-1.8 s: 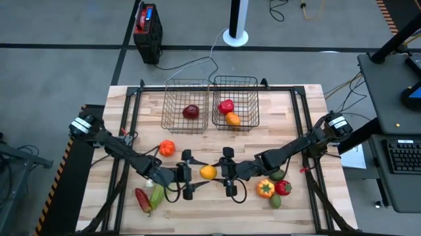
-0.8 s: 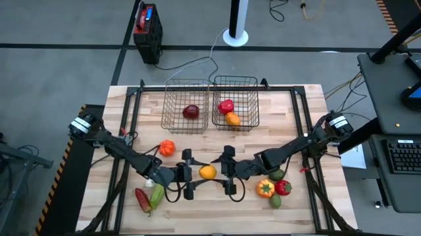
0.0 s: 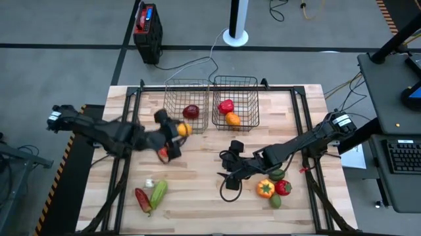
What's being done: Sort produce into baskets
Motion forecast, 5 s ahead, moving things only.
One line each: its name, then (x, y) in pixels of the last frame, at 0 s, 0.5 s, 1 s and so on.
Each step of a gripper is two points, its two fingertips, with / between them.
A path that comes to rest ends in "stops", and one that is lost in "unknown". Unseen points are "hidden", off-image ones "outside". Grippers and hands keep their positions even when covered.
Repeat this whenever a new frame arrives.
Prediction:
yellow lemon: (184, 130) (182, 118) (181, 118) (180, 117) (180, 112) (178, 112) (177, 115) (177, 115) (180, 119) (184, 125) (185, 127)
robot's left gripper: (185, 123)/(189, 134) (183, 112)/(186, 122) (180, 110)/(182, 119) (179, 112)/(181, 121) (179, 108)/(181, 117) (180, 109)/(182, 118) (180, 111)/(182, 120) (179, 111)/(182, 120) (179, 108)/(181, 119) (182, 104)/(185, 116) (186, 127)/(189, 141)
robot's right gripper: (218, 172)/(220, 157) (218, 172)/(220, 157) (218, 172)/(220, 157) (218, 172)/(220, 157) (218, 172)/(220, 157) (218, 171)/(220, 156) (218, 171)/(220, 156) (218, 171)/(220, 156) (218, 171)/(220, 156) (218, 171)/(221, 155) (231, 174)/(235, 159)

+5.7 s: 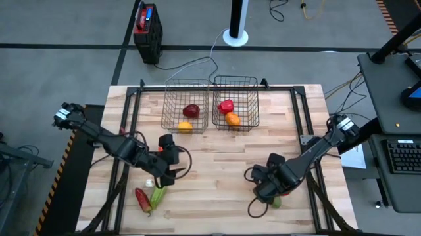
red-orange bell pepper: (166, 148) (166, 148) (166, 148) (166, 148) (166, 148) (168, 148) (169, 148) (175, 152) (180, 155) stops
robot's left gripper: (184, 153)/(185, 168) (184, 154)/(185, 169) (184, 152)/(185, 167) (183, 152)/(185, 167) (164, 150)/(169, 163) (163, 145)/(167, 158) (163, 146)/(167, 157) (167, 152)/(170, 160) (171, 155)/(173, 162) (173, 158)/(175, 165) (174, 158)/(176, 165)
robot's right gripper: (263, 186)/(268, 172) (277, 182)/(279, 167) (280, 177)/(282, 163) (280, 175)/(284, 162) (266, 170)/(271, 156) (251, 170)/(255, 155) (249, 167)/(254, 152) (248, 167)/(253, 152) (238, 172)/(243, 157) (216, 172)/(222, 158) (199, 169)/(205, 156)

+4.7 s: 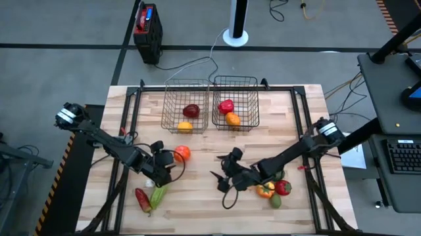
red-orange bell pepper: (182, 153) (183, 153) (182, 153) (183, 153) (179, 151) (177, 149) (176, 148) (175, 147) (174, 150) (173, 154) (172, 158)
robot's left gripper: (173, 158)/(175, 165) (174, 158)/(175, 165) (174, 157)/(176, 164) (176, 156)/(177, 163) (172, 156)/(173, 163) (168, 153)/(169, 160) (165, 145)/(167, 152) (170, 148)/(171, 153) (169, 155)/(170, 159) (171, 163)/(171, 166) (172, 170)/(173, 173)
robot's right gripper: (210, 171)/(216, 158) (192, 163)/(197, 154) (188, 155)/(188, 154) (186, 152)/(186, 152) (186, 152)/(186, 152) (190, 156)/(190, 156) (189, 151)/(189, 151) (183, 152)/(183, 152) (181, 153)/(181, 153) (181, 159)/(181, 159) (181, 160)/(181, 160)

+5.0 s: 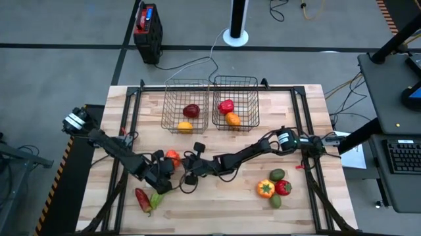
red-orange bell pepper: (172, 158) (169, 160) (168, 161) hidden (161, 167) (164, 164) (165, 162) (173, 161) stops
robot's left gripper: (172, 170)/(173, 173) (171, 178)/(171, 182) (166, 168)/(167, 172) (158, 167)/(158, 170) (152, 167)/(153, 171) (151, 167)/(152, 170) (155, 163)/(155, 166) (164, 162)/(165, 166) (166, 163)/(167, 167) (165, 156)/(165, 158) (164, 155)/(164, 155)
robot's right gripper: (181, 160)/(181, 160) (177, 159)/(177, 159) (178, 159)/(178, 159) (181, 164)/(181, 164) (190, 162)/(190, 162) (196, 159)/(196, 159) (196, 159)/(196, 159) (196, 159)/(196, 159) (209, 151)/(209, 151) (195, 160)/(195, 160) (188, 164)/(188, 161)

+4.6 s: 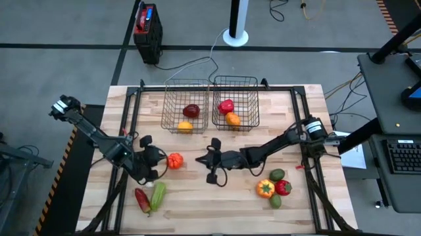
red-orange bell pepper: (175, 161) (175, 161) (176, 161) (177, 162) (178, 163) (178, 163) (185, 160) (199, 131) (208, 114) hidden hidden
robot's left gripper: (165, 157)/(165, 157) (164, 155)/(164, 155) (166, 157)/(166, 157) (169, 160)/(169, 160) (170, 162)/(170, 162) (170, 163)/(170, 163) (172, 161)/(172, 161) (174, 156)/(174, 156) stops
robot's right gripper: (195, 160)/(195, 160) (186, 166)/(187, 160) (179, 171)/(183, 156) (179, 170)/(182, 155) (179, 171)/(182, 157) (180, 170)/(182, 157) (187, 167)/(189, 154) (198, 149)/(201, 135) (219, 104)/(228, 96) (230, 95)/(241, 89) (233, 96)/(245, 91)

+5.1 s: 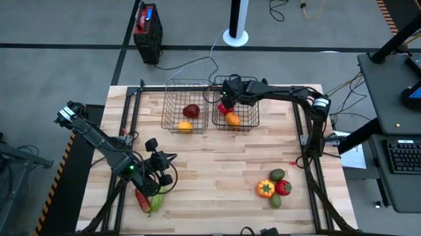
robot's left gripper: (177, 155)/(177, 155) (177, 155)/(177, 155) (177, 155)/(177, 155) (177, 155)/(177, 155) (177, 166)/(177, 166) (164, 189)/(164, 189) (160, 196)/(160, 196) (155, 196)/(155, 196) (155, 195)/(155, 195) (168, 197)/(168, 197) (195, 197)/(195, 197)
robot's right gripper: (233, 96)/(244, 91) (234, 98)/(245, 93) (233, 100)/(245, 94) (233, 99)/(245, 93) (227, 106)/(238, 98) (223, 125)/(233, 113) (222, 143)/(230, 130) (222, 150)/(230, 136) (234, 171)/(239, 156) (272, 182)/(279, 168) (274, 195)/(276, 179)

